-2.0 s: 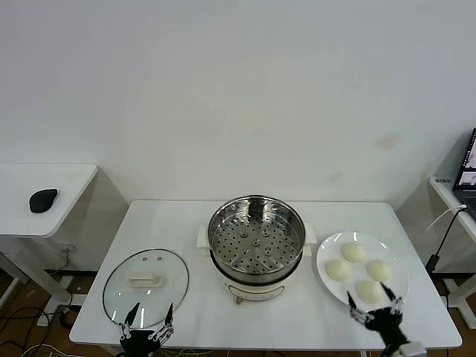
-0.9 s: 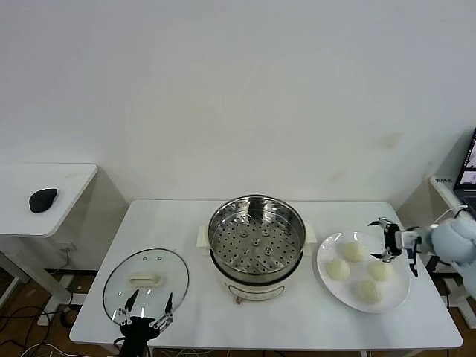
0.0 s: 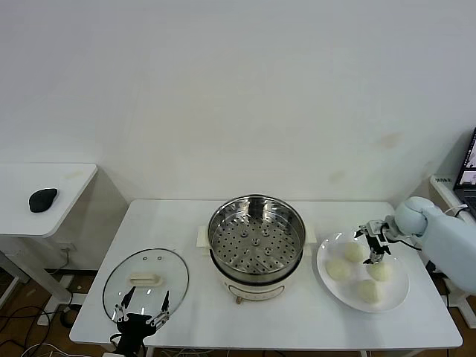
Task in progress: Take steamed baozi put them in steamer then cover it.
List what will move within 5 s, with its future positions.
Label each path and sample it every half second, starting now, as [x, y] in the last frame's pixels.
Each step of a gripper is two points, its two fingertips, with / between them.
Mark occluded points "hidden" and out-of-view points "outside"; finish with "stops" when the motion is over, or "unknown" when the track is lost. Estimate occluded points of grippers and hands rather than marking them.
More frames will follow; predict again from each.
white steamed baozi: [353, 251] [353, 251] [355, 242] [357, 233] [352, 219] [301, 195] [254, 204] [252, 216] stops
robot's left gripper: [135, 288]/[168, 293] [135, 285]/[168, 290] [136, 286]/[169, 290] [136, 285]/[169, 290] [137, 281]/[169, 287] [133, 280]/[166, 286] [129, 279]/[162, 284] [128, 277]/[161, 282] stops
robot's right gripper: [356, 240]/[363, 265] [352, 243]/[357, 262] [357, 246]/[362, 262] [364, 239]/[368, 252] [345, 207]/[349, 221] [287, 187]/[294, 201] [251, 204]/[262, 215] [249, 215]/[262, 222] [249, 208]/[271, 220] [291, 191]/[309, 214] [345, 224]/[356, 252]

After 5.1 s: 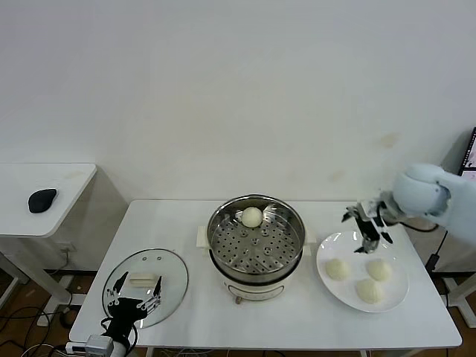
white steamed baozi: [338, 269] [338, 269] [338, 269] [338, 269] [339, 260] [344, 238] [310, 210] [258, 214] [235, 231] [229, 237] [229, 237]
robot's left gripper: [128, 274]/[161, 279] [128, 274]/[161, 279] [128, 275]/[161, 279] [130, 276]/[162, 281] [131, 274]/[164, 279] [135, 271]/[167, 276] [133, 267]/[165, 273] [131, 266]/[164, 271] stops
robot's right gripper: [350, 230]/[361, 259] [354, 251]/[363, 279] [343, 255]/[349, 281] [340, 261]/[345, 283] [343, 261]/[347, 279] [348, 230]/[350, 249] [304, 196]/[306, 217] [257, 210]/[258, 231] [238, 226]/[239, 246] [238, 223]/[239, 250] [282, 207]/[287, 236]

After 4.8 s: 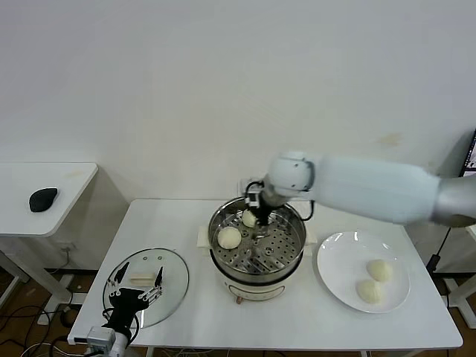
white steamed baozi: [370, 291] [370, 291] [370, 291] [370, 291] [370, 291] [370, 290] [366, 266] [338, 216] [286, 213] [268, 231] [258, 252]
robot's left gripper: [129, 264]/[162, 269] [130, 265]/[164, 271] [130, 267]/[163, 273] [131, 269]/[164, 276] [130, 271]/[163, 277] [129, 271]/[162, 277] [129, 268]/[161, 274] [126, 265]/[159, 271] [121, 265]/[155, 270] [116, 266]/[150, 271] [118, 269]/[152, 273]
robot's right gripper: [257, 211]/[260, 239] [324, 219]/[332, 248] [377, 250]/[388, 281] [381, 269]/[391, 299] [371, 279]/[379, 307] [370, 284]/[376, 305] [366, 260]/[371, 279] [338, 202]/[342, 222] [279, 205]/[287, 224] [250, 236]/[265, 252] [248, 252]/[266, 263]

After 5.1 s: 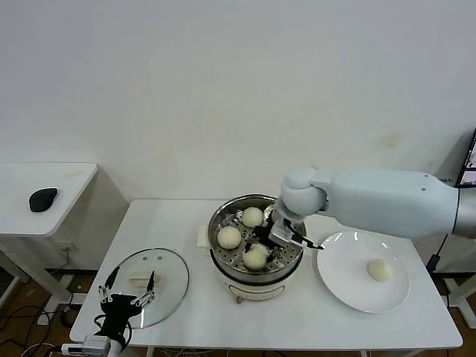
white steamed baozi: [379, 270] [379, 270] [379, 270] [379, 270] [379, 270] [379, 268] [379, 261] [379, 253] [364, 239] [310, 206] [283, 216]
robot's right gripper: [249, 255]/[268, 266] [251, 234]/[277, 252] [309, 201]/[320, 230] [373, 227]/[381, 257] [390, 250]/[398, 278] [387, 256]/[394, 283] [382, 261]/[388, 285] [382, 261]/[385, 278] [368, 227]/[371, 244] [313, 190]/[314, 209] [283, 211]/[284, 230]

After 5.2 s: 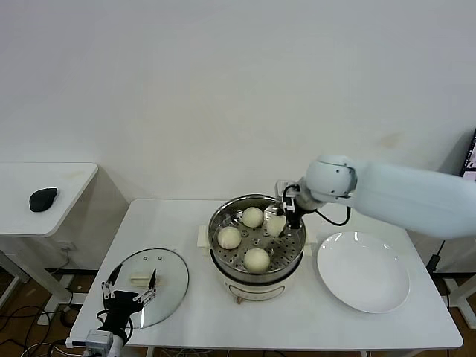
white steamed baozi: [277, 225] [279, 232] stops
glass lid with cream handle: [146, 288] [146, 288] [146, 288] [146, 288] [146, 288] [146, 288] [146, 288] [146, 288] [146, 288] [144, 288] [137, 282]
robot's left gripper: [122, 266]/[156, 271] [121, 266]/[155, 271] [121, 265]/[155, 270] [121, 265]/[154, 270] [120, 267]/[154, 271] [109, 265]/[138, 278] [127, 269]/[140, 287] [132, 262]/[140, 280] [137, 254]/[145, 271] [141, 257]/[146, 268] [136, 259]/[137, 260]
robot's right gripper: [281, 219]/[283, 238] [283, 229]/[284, 247] [281, 216]/[282, 244] [282, 198]/[274, 227] [299, 177]/[275, 200] [408, 227]/[372, 232] outside/[434, 258] outside/[444, 270] [474, 282]/[429, 274] [469, 283]/[424, 275] [462, 280]/[418, 273]

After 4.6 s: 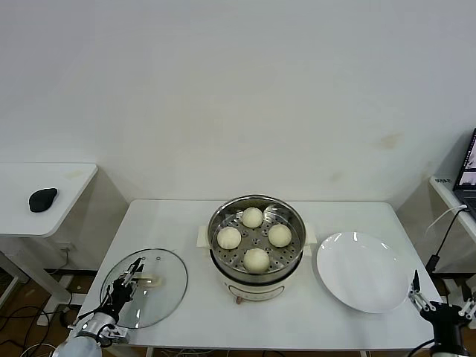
glass lid with cream handle: [144, 288] [135, 281] [160, 259] [185, 238] [214, 220] [245, 221] [255, 225] [257, 231] [257, 234] stops
robot's left gripper: [141, 258]/[145, 267] [134, 257]/[135, 258] [117, 222]/[118, 224] [155, 197]/[156, 200] [207, 190]/[208, 192] [241, 191]/[241, 194] [257, 193]/[257, 196] [258, 199]/[258, 201] [258, 203]/[258, 205] [257, 205]/[257, 208] [253, 200]/[254, 216]
robot's right gripper: [468, 283]/[424, 275] [459, 279]/[416, 272] [448, 279]/[406, 275] [431, 278]/[391, 276] [416, 280]/[378, 279] [413, 279]/[376, 278] [411, 281]/[374, 280] [408, 281]/[372, 281] [407, 282]/[371, 282] [405, 282]/[369, 282] [402, 283]/[367, 283]

